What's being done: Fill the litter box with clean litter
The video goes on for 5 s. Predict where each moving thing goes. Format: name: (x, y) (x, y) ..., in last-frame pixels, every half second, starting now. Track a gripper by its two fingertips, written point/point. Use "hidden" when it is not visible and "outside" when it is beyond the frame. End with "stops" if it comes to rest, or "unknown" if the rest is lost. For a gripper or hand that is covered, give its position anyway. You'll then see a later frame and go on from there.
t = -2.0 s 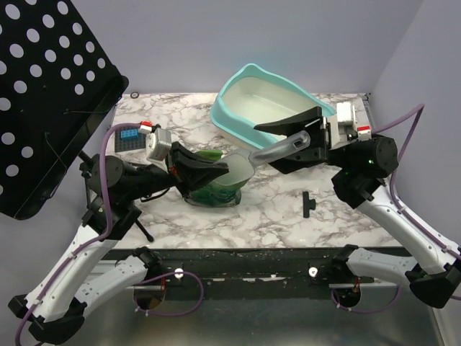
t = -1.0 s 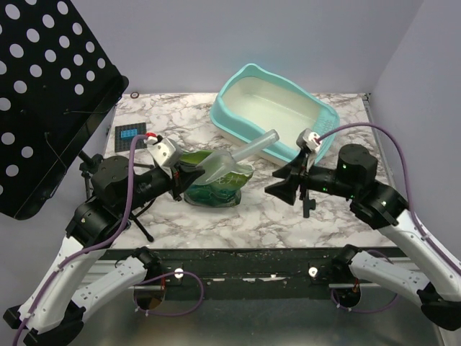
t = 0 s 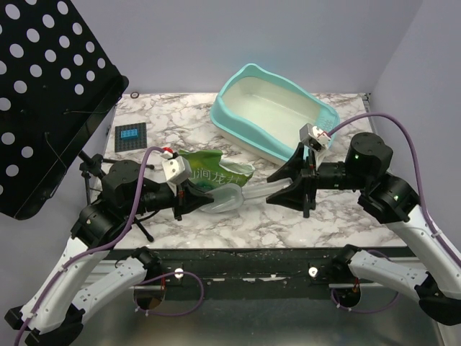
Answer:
clear plastic scoop: (238, 195) (238, 194) (239, 193) (248, 189) (257, 185) (266, 181) (263, 178) (259, 171) (253, 171) (244, 177) (246, 172)
green litter bag: (215, 181) (215, 181) (215, 181) (215, 181) (214, 181) (214, 182) (214, 184) (214, 186) (214, 187) (215, 188) (218, 194)
robot's left gripper: (215, 197)/(215, 197) (216, 196)/(216, 196) (216, 195)/(216, 195) (206, 165)/(216, 185) (203, 136)/(216, 155) (204, 140)/(215, 161) (210, 158)/(210, 158) (208, 166)/(208, 166) (209, 167)/(209, 167) (214, 174)/(214, 174) (223, 183)/(223, 183)
robot's right gripper: (267, 199)/(267, 180) (262, 192)/(262, 181) (261, 191)/(260, 185) (268, 180)/(270, 174) (285, 179)/(288, 174) (285, 185)/(288, 180) (282, 181)/(285, 176) (274, 172)/(278, 167) (269, 171)/(272, 167) (251, 174)/(255, 170) (254, 171)/(259, 168)

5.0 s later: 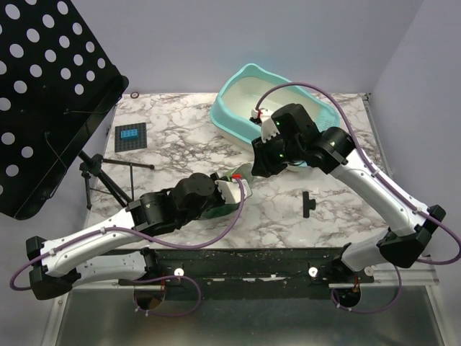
clear plastic scoop: (246, 172) (240, 178) (233, 186) (228, 191) (227, 193) (232, 193) (243, 194) (248, 196) (252, 202) stops
robot's left gripper: (223, 183)/(223, 183) (219, 186)/(219, 186) (221, 184)/(221, 184) (214, 163)/(214, 163) (214, 175)/(214, 175) (216, 185)/(216, 185) (217, 183)/(217, 183) (220, 183)/(220, 183) (224, 185)/(224, 185) stops
robot's right gripper: (254, 171)/(259, 168) (247, 178)/(251, 176) (241, 192)/(244, 191) (233, 192)/(235, 193) (233, 195)/(234, 196) (242, 193)/(243, 194) (256, 194)/(257, 195) (264, 199)/(265, 200) (267, 208)/(268, 208) (270, 210)/(270, 210) (267, 207)/(267, 208)

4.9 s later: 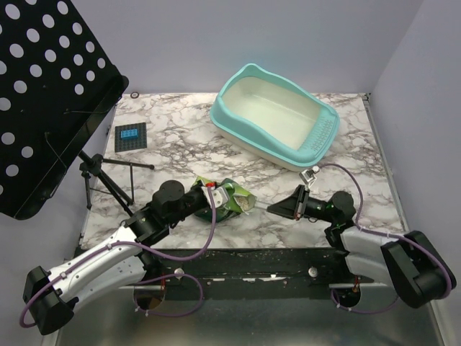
clear plastic scoop: (253, 204) (253, 205) (257, 206) (259, 207) (260, 206) (261, 206) (264, 209) (266, 209) (266, 207) (263, 205) (258, 199)
robot's left gripper: (226, 186)/(226, 186) (225, 185)/(225, 185) (226, 187)/(226, 187) (226, 188)/(226, 188) (225, 189)/(225, 189) (231, 189)/(231, 189) (236, 192)/(236, 192) (232, 189)/(232, 189) (222, 185)/(222, 185) (216, 183)/(216, 183) (210, 181)/(210, 181)
robot's right gripper: (268, 207)/(268, 208) (268, 206)/(267, 207) (274, 214)/(274, 214) (276, 215)/(276, 215) (279, 215)/(279, 215) (278, 213)/(279, 213) (280, 216)/(281, 217) (285, 219)/(285, 219) (288, 219)/(288, 219) (285, 216)/(285, 218) (282, 207)/(282, 209)

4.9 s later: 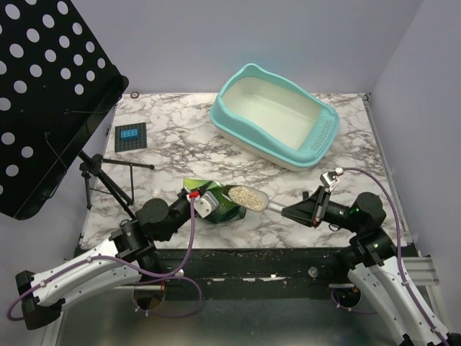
clear plastic scoop: (259, 202) (255, 189) (251, 146) (257, 110) (275, 105) (292, 114) (294, 110) (287, 121) (276, 149) (268, 172) (264, 188)
robot's right gripper: (283, 210)/(282, 212) (283, 197)/(282, 198) (274, 156)/(273, 158) (269, 115)/(268, 118) (284, 110)/(284, 113) (295, 118)/(298, 120) (297, 116)/(302, 116) (297, 119)/(302, 118) (289, 145)/(294, 143) (289, 180)/(292, 176) (285, 194)/(287, 191)

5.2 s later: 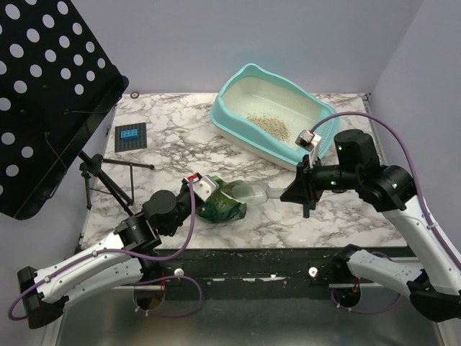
clear plastic scoop: (261, 192) (251, 191) (245, 190) (237, 190) (229, 190) (220, 190) (224, 193) (232, 197) (246, 199) (254, 202) (258, 203)
green litter bag: (220, 200) (220, 200) (222, 200) (218, 198) (213, 197) (208, 195) (209, 196) (213, 197) stops
robot's left gripper: (215, 179)/(215, 179) (216, 179)/(216, 179) (221, 179)/(221, 179) (225, 183)/(225, 183) (220, 185)/(220, 185) (212, 176)/(212, 176) (221, 186)/(221, 186) (225, 187)/(225, 187) (227, 188)/(227, 188) (230, 189)/(230, 189) (227, 186)/(227, 186)
robot's right gripper: (281, 197)/(284, 193) (265, 191)/(268, 189) (257, 191)/(261, 189) (243, 199)/(246, 199) (235, 198)/(236, 199) (219, 190)/(220, 191) (226, 191)/(227, 192) (241, 196)/(241, 197) (261, 204)/(261, 205) (272, 207)/(271, 208) (277, 211)/(276, 212)

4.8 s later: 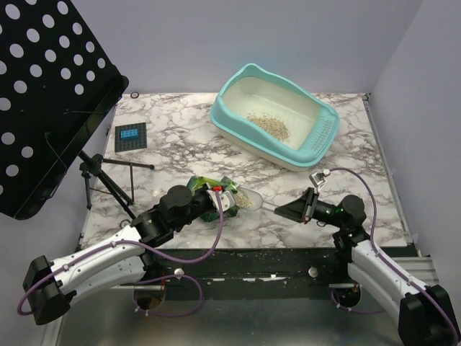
clear plastic scoop: (257, 203) (260, 205) (261, 206) (264, 201) (271, 180) (272, 135) (281, 123) (291, 111) (294, 106) (292, 120) (276, 162)
robot's left gripper: (229, 188)/(229, 188) (225, 185)/(225, 185) (224, 185)/(224, 185) (221, 184)/(221, 184) (219, 184)/(219, 184) (219, 183)/(219, 183) stops
robot's right gripper: (275, 210)/(275, 211) (279, 215)/(279, 216) (281, 218)/(280, 219) (286, 214)/(285, 216) (292, 193)/(291, 195) (288, 150)/(287, 153) (284, 103)/(286, 106) (293, 113)/(298, 115) (292, 118)/(297, 117) (295, 124)/(301, 123) (287, 171)/(291, 169)

